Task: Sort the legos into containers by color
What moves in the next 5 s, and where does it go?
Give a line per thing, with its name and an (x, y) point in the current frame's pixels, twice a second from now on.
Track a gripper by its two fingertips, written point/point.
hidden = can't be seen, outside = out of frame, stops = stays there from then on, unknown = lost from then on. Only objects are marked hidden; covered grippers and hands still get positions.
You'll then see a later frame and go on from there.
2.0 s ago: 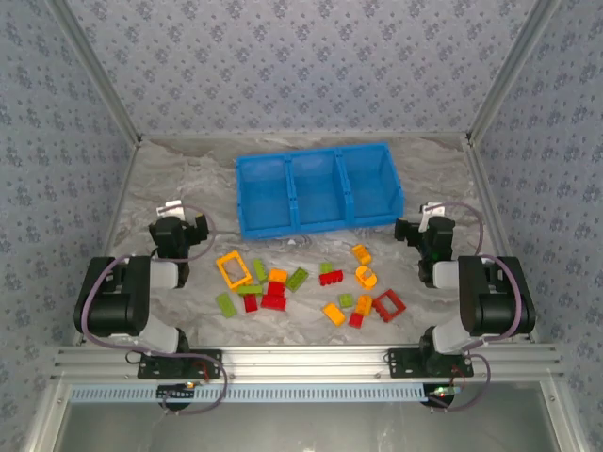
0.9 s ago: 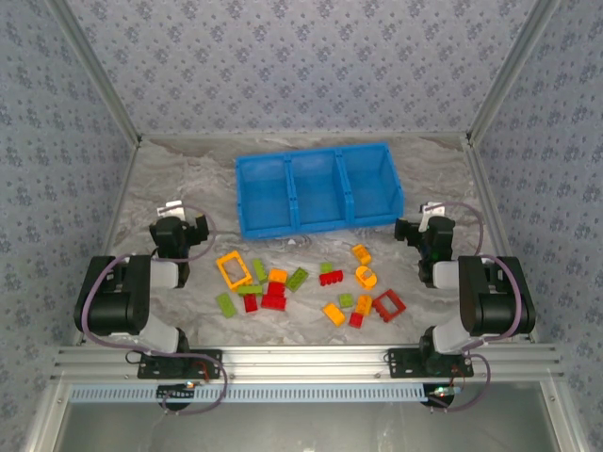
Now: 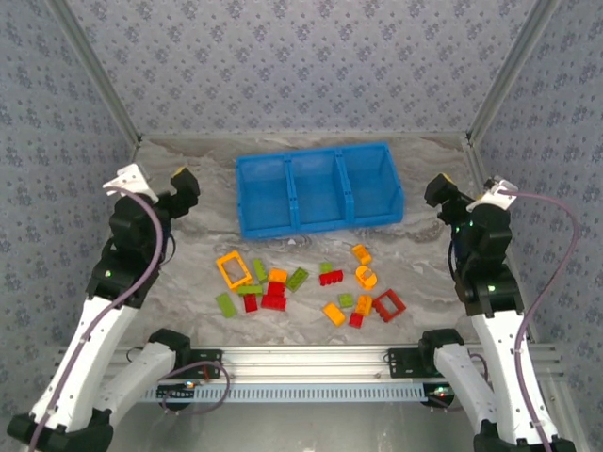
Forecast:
red window-frame lego: (388, 305) (388, 305) (388, 305) (388, 304) (389, 302) (390, 298) (386, 249) (377, 210) (370, 200) (369, 203) hidden
robot's left gripper: (148, 188)/(184, 171) (232, 236)/(263, 236) (276, 272)/(307, 282) (282, 269)/(313, 280) (282, 269)/(314, 279) (284, 270)/(316, 279) (294, 259)/(326, 269) (303, 236)/(341, 242) (325, 228)/(363, 235) (339, 224)/(378, 232) (226, 256)/(253, 248)
robot's right gripper: (442, 177)/(475, 197) (395, 246)/(418, 251) (391, 297)/(406, 300) (392, 298)/(407, 300) (394, 297)/(404, 300) (395, 297)/(399, 298) (397, 253)/(401, 254) (387, 194)/(390, 194) (376, 199)/(380, 199) (372, 190)/(384, 191) (334, 230)/(350, 226)

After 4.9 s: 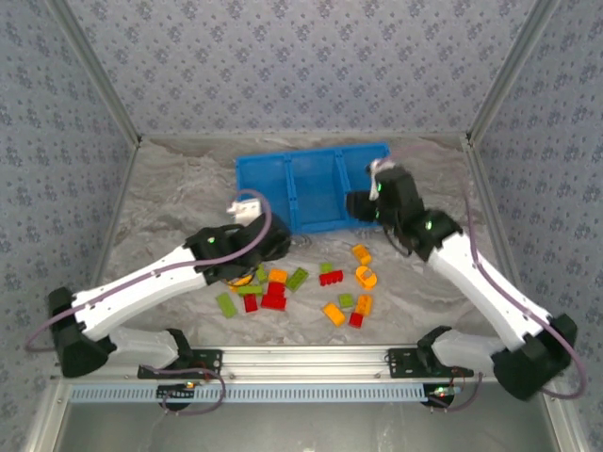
orange door-frame lego: (234, 269) (234, 269) (234, 269) (233, 270) (233, 270) (230, 240) (273, 194) (271, 199) (270, 204) stops
robot's left gripper: (248, 241)/(278, 236) (208, 284)/(228, 273) (218, 281)/(229, 275) (221, 277)/(227, 274) (221, 276)/(223, 275) (215, 243)/(217, 243) (260, 194)/(261, 194) (262, 194)/(263, 194) (259, 199)/(269, 198) (266, 185)/(293, 185) (254, 259)/(279, 265)
robot's right gripper: (352, 197)/(368, 196) (300, 297)/(313, 281) (284, 301)/(297, 284) (284, 300)/(297, 284) (284, 300)/(298, 284) (287, 283)/(302, 268) (306, 239)/(326, 230) (312, 239)/(331, 230) (314, 249)/(333, 242) (321, 254)/(338, 252) (318, 263)/(335, 261)

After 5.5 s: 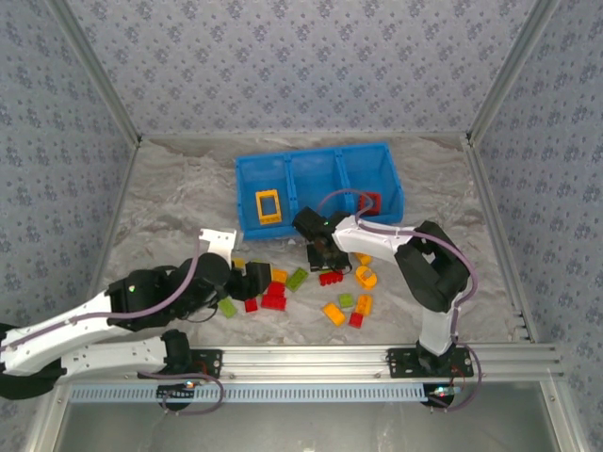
small square green lego: (326, 267) (324, 253) (320, 220) (318, 206) stops
robot's left gripper: (244, 263)/(268, 267) (250, 263)/(274, 267) (265, 250)/(291, 253) (267, 249)/(293, 252) (248, 256)/(273, 256) (235, 264)/(259, 260) (236, 301)/(256, 297) (233, 292)/(254, 284) (249, 271)/(269, 265) (254, 272)/(263, 270) (267, 230)/(273, 229)
robot's right gripper: (319, 266)/(333, 265) (325, 253)/(332, 253) (317, 202)/(324, 202) (312, 198)/(325, 198) (312, 164)/(327, 164) (323, 222)/(339, 214) (313, 296)/(325, 284) (301, 301)/(313, 289) (297, 300)/(309, 288) (293, 299)/(305, 286) (304, 282)/(318, 271)

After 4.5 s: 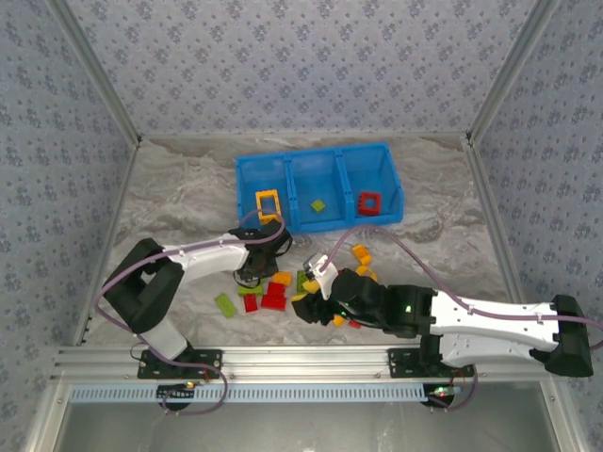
narrow green lego: hidden hidden hidden (319, 195) (318, 200) (316, 207) (314, 214) stops
robot's left gripper: (254, 272)/(263, 270) (267, 229)/(273, 228) (265, 208)/(271, 207) (315, 185)/(320, 184) (314, 197)/(319, 196) (310, 205)/(316, 204) (305, 207)/(318, 205) (300, 191)/(323, 186) (276, 269)/(303, 280) (271, 273)/(299, 286) (273, 275)/(301, 288)
robot's right gripper: (293, 299)/(305, 286) (304, 281)/(318, 270) (314, 263)/(329, 255) (328, 252)/(344, 245) (348, 248)/(365, 244) (353, 252)/(370, 249) (355, 252)/(372, 249) (347, 262)/(370, 257) (318, 279)/(347, 272) (318, 281)/(347, 275) (321, 276)/(341, 273)

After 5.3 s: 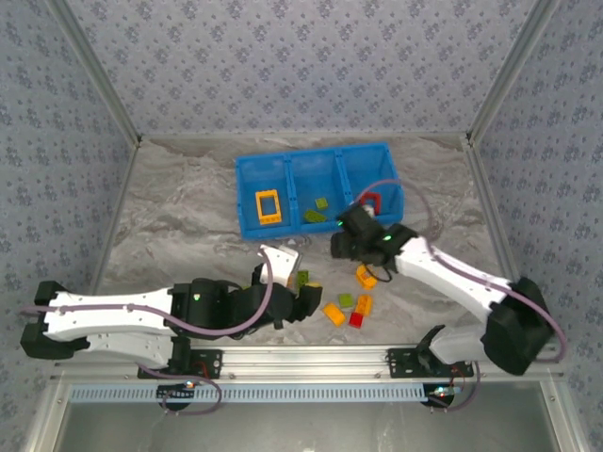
small orange lego: hidden (362, 254) hidden hidden hidden hidden (362, 254) hidden hidden hidden (274, 216)
robot's left gripper: (287, 272)/(316, 285) (329, 241)/(361, 253) (347, 234)/(380, 247) (347, 238)/(379, 251) (335, 241)/(362, 241) (348, 258)/(372, 251) (350, 258)/(369, 251) (354, 255)/(360, 253) (302, 229)/(309, 226) (261, 214)/(268, 211) (272, 213)/(278, 211)
robot's right gripper: (339, 246)/(360, 247) (360, 175)/(379, 180) (358, 173)/(376, 177) (355, 178)/(377, 182) (385, 147)/(407, 153) (404, 253)/(421, 253) (399, 264)/(416, 263) (396, 265)/(413, 263) (356, 272)/(370, 263) (295, 281)/(310, 266) (290, 273)/(306, 260)

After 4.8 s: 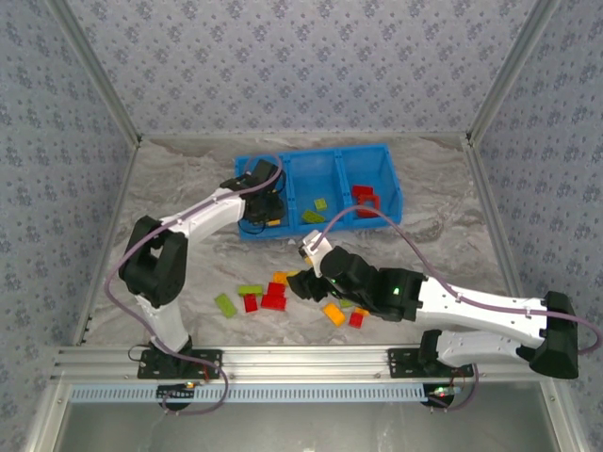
robot's left gripper: (269, 215)/(275, 213) (272, 210)/(281, 207) (268, 213)/(282, 208) (260, 210)/(273, 205) (219, 247)/(238, 244) (202, 287)/(219, 287) (203, 293)/(220, 294) (202, 293)/(219, 294) (202, 293)/(218, 294) (202, 293)/(218, 294) (226, 279)/(243, 277)
robot's right gripper: (290, 274)/(306, 260) (291, 272)/(307, 259) (283, 273)/(299, 259) (284, 272)/(300, 258) (300, 269)/(319, 259) (295, 283)/(318, 278) (274, 294)/(298, 288) (266, 287)/(290, 288) (268, 289)/(292, 291) (271, 287)/(285, 288) (307, 246)/(322, 248)

